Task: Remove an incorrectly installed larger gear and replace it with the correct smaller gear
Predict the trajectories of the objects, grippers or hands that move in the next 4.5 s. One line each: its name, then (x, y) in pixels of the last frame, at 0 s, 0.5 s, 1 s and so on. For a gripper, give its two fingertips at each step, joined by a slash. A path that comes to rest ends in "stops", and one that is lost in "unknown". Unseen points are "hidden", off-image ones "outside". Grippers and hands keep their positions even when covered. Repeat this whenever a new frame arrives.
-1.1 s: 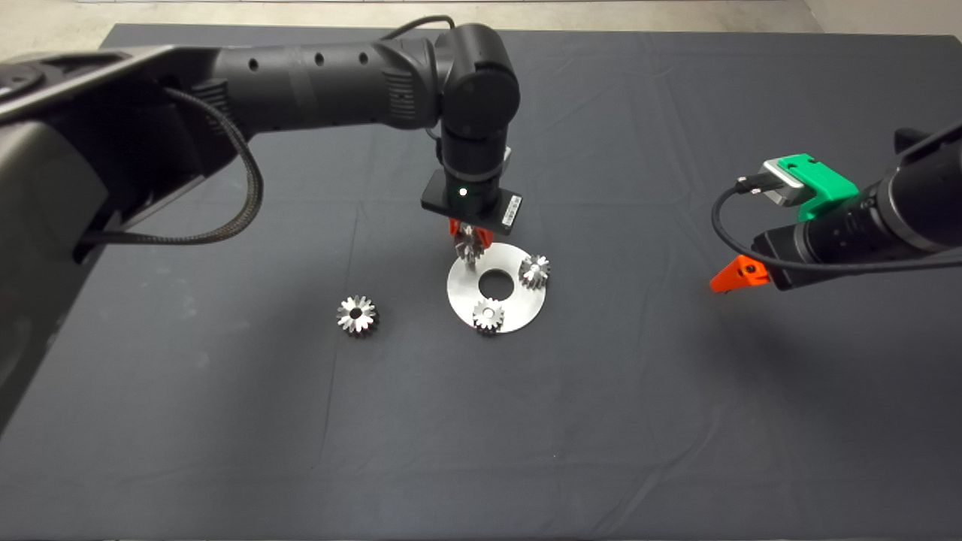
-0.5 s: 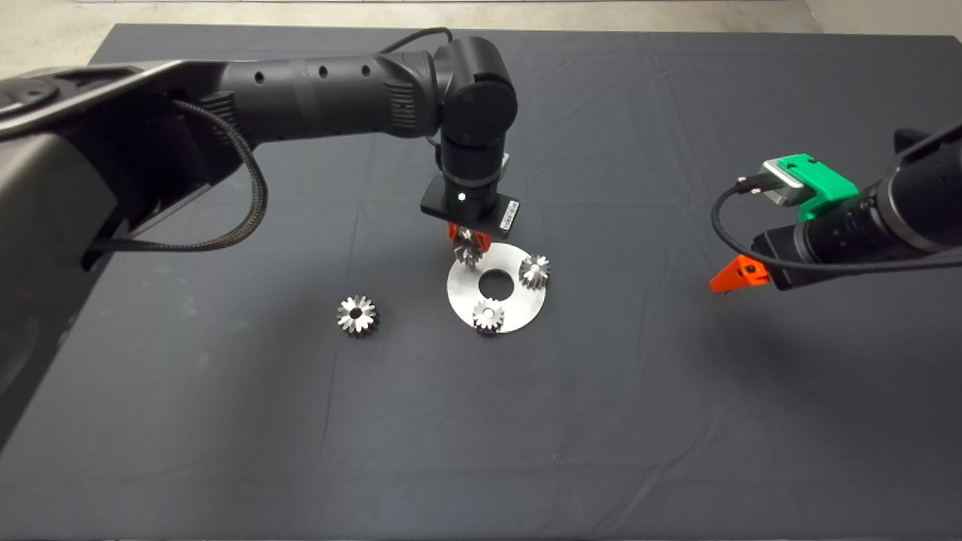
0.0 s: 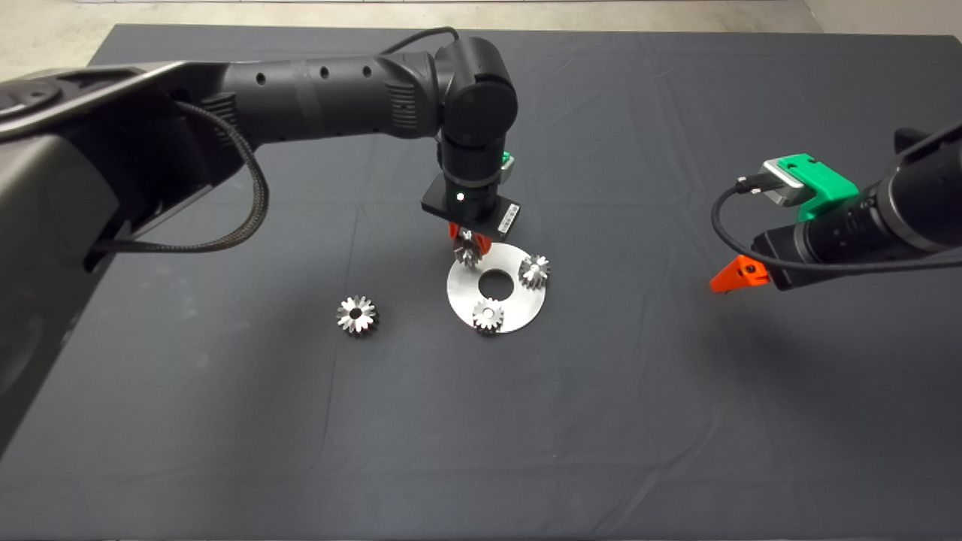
robot's left gripper: (467, 242)/(477, 246) (468, 249)/(478, 253) (465, 253)/(480, 258) (460, 259)/(483, 267) (452, 207)/(486, 219) (411, 220)/(454, 234) (318, 284)/(371, 302) (214, 342)/(277, 349) (202, 344)/(265, 350) (195, 362)/(259, 374)
robot's right gripper: (723, 286)/(799, 270) (723, 286)/(799, 270) (723, 286)/(799, 270) (722, 282)/(798, 267) (708, 277)/(782, 260) (717, 258)/(797, 239) (748, 298)/(836, 268) (792, 307)/(887, 277) (814, 307)/(913, 284) (811, 315)/(910, 296)

